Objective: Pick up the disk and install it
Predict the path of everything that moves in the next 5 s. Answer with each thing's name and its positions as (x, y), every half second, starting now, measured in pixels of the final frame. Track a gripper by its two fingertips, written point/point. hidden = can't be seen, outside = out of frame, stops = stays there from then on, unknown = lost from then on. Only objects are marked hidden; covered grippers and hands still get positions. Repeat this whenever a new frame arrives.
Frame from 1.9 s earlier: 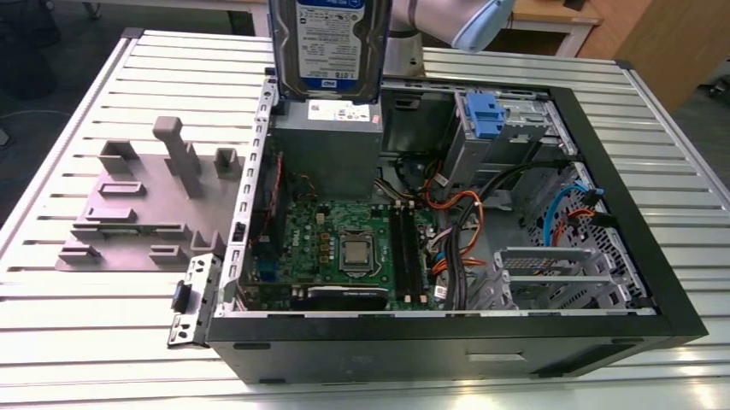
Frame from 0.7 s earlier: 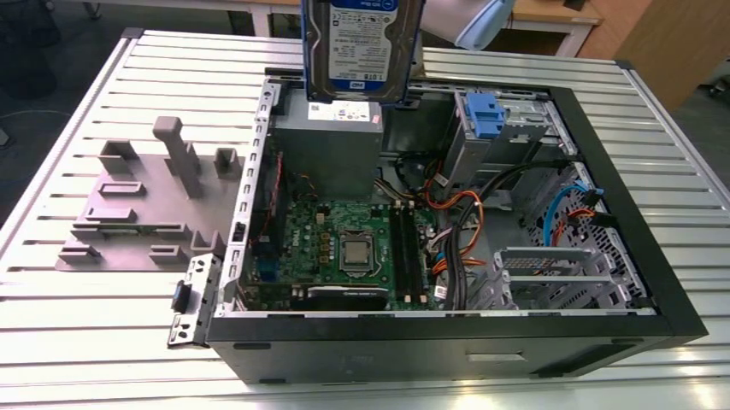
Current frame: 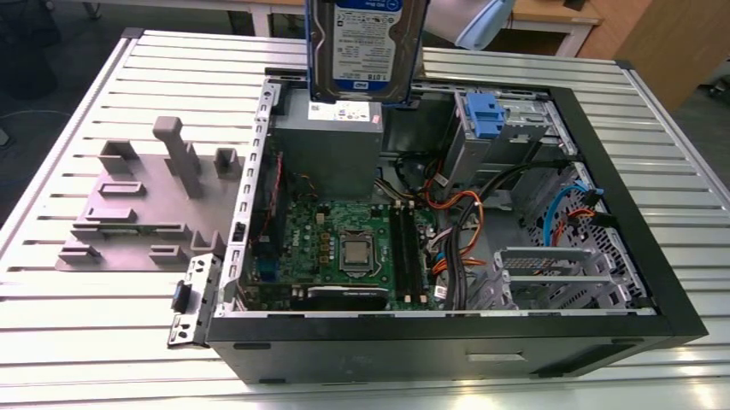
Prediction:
hard disk in blue caddy: (366, 34) (366, 34) (370, 36) (375, 39) (380, 46) (384, 54) (388, 61) stops
gripper: outside/(335, 1) outside/(335, 2) outside/(336, 3) outside/(345, 6) (347, 3)/(347, 18) (352, 15)/(352, 31) (354, 17)/(354, 34) (354, 17)/(355, 34) stops

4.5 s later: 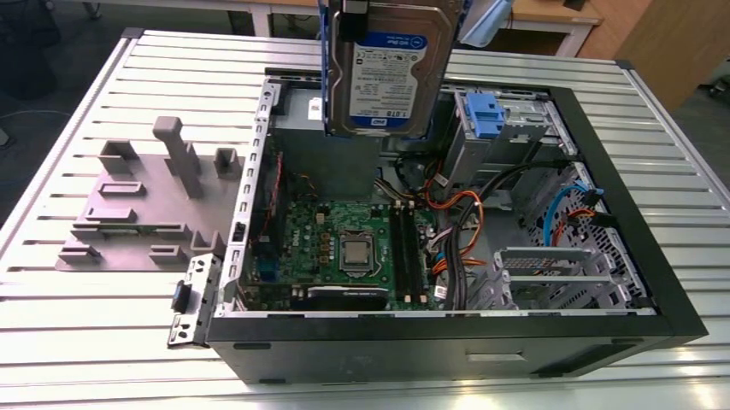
hard disk in blue caddy: (389, 65) (390, 65) (391, 66) (392, 66) (396, 66) (400, 67) (401, 73) (403, 77) (410, 78) (416, 79) (417, 79)
gripper: (354, 22)/(355, 39) (354, 23)/(355, 40) (354, 23)/(355, 40) (355, 23)/(356, 40) (363, 23)/(364, 41) (366, 24)/(367, 42) (366, 32)/(368, 50) (367, 37)/(368, 55) (373, 38)/(375, 56) (383, 39)/(385, 57) (383, 39)/(386, 57)

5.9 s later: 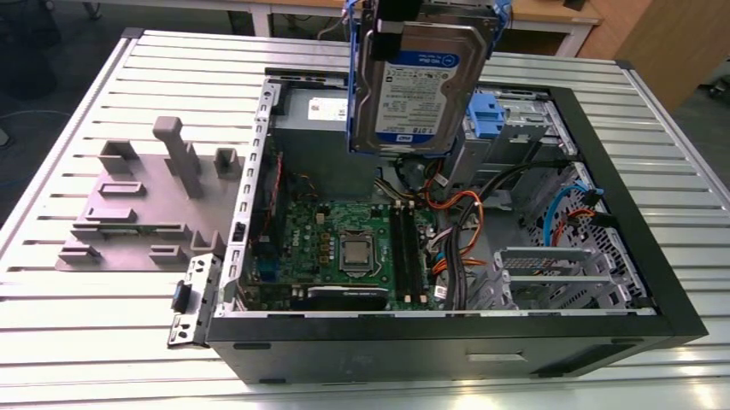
hard disk in blue caddy: (420, 80) (420, 81) (421, 83) (424, 85) (427, 88) (431, 91) (447, 92) (464, 93) (467, 93) stops
gripper: (384, 39)/(386, 58) (384, 43)/(386, 61) (384, 43)/(387, 62) (384, 43)/(387, 62) (385, 46)/(387, 65) (391, 52)/(394, 72) (412, 54)/(415, 74) (429, 56)/(433, 75) (433, 56)/(438, 76) stops

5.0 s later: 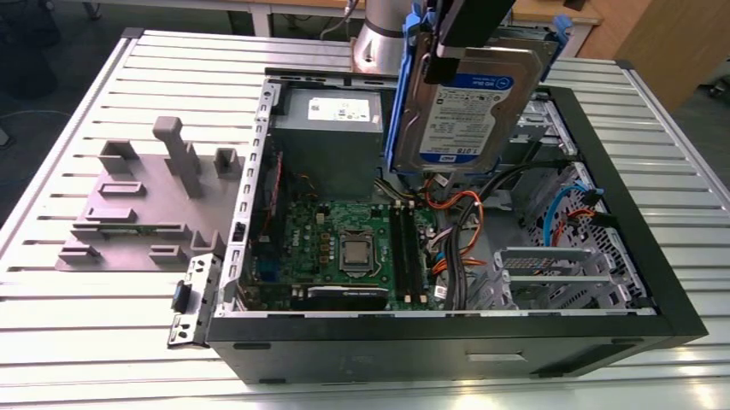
hard disk in blue caddy: (470, 96) (470, 96) (470, 96) (471, 100) (476, 108) (484, 120) (499, 129) (518, 136) (532, 146) (546, 156) (560, 166)
gripper: (434, 59)/(439, 80) (434, 60)/(439, 80) (434, 60)/(439, 80) (435, 62)/(440, 83) (437, 70)/(443, 91) (444, 83)/(450, 106) (459, 94)/(466, 117) (482, 100)/(490, 124) (497, 108)/(507, 133) (506, 123)/(516, 149) (521, 134)/(532, 160)

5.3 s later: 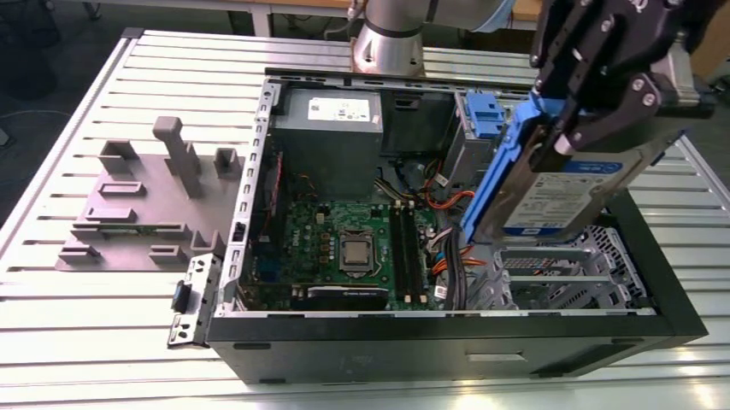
hard disk in blue caddy: (568, 172) (576, 179) (585, 186) (593, 193) (601, 200) (604, 205) (603, 208) (589, 225) (575, 243) (561, 260) (546, 277)
gripper: (535, 138)/(546, 165) (554, 147)/(567, 174) (570, 155)/(583, 183) (575, 163)/(589, 190) (579, 169)/(593, 196) (582, 173)/(595, 200) (580, 177)/(594, 204) (578, 181)/(591, 208) (576, 184)/(589, 211) (576, 184)/(589, 211) (573, 181)/(592, 220)

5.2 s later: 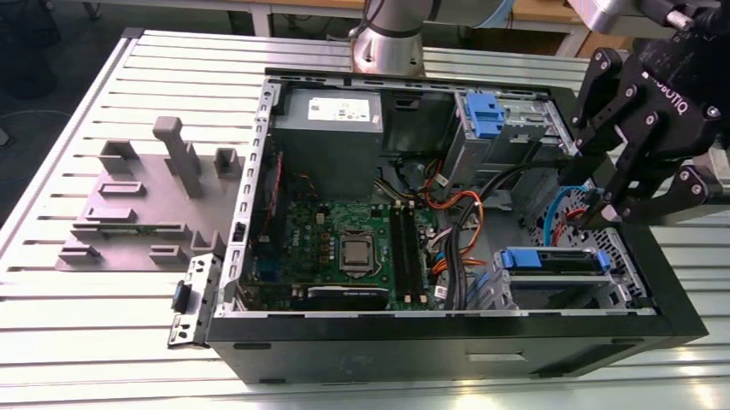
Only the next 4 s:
gripper: (570, 183)/(589, 223) (565, 190)/(583, 229) (560, 197)/(577, 235) (557, 208)/(569, 237) (555, 222)/(560, 234) (553, 233)/(553, 234) (548, 238)/(548, 239) stops

